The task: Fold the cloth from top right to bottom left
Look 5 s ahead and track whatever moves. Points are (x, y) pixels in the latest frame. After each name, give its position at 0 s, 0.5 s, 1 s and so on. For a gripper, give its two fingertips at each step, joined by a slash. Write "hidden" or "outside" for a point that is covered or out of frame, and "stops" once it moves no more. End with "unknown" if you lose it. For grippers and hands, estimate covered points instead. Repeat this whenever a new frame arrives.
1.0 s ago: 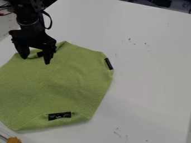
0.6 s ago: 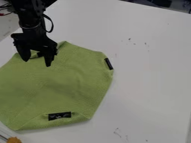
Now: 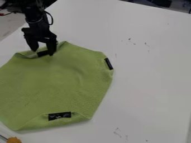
green cloth: (50, 85) (49, 84) (49, 83) (47, 81) (47, 74) (52, 82) (55, 85) (58, 88) (59, 88) (59, 88) (59, 87)
black robot gripper: (35, 51)/(51, 56) (37, 51)/(50, 54) (41, 53)/(46, 53) (39, 45)/(44, 44) (47, 34)/(51, 33) (65, 52)/(69, 50) (73, 67)/(78, 65) (79, 81)/(85, 80) (77, 83)/(92, 85) (74, 76)/(97, 81) (76, 64)/(99, 71)

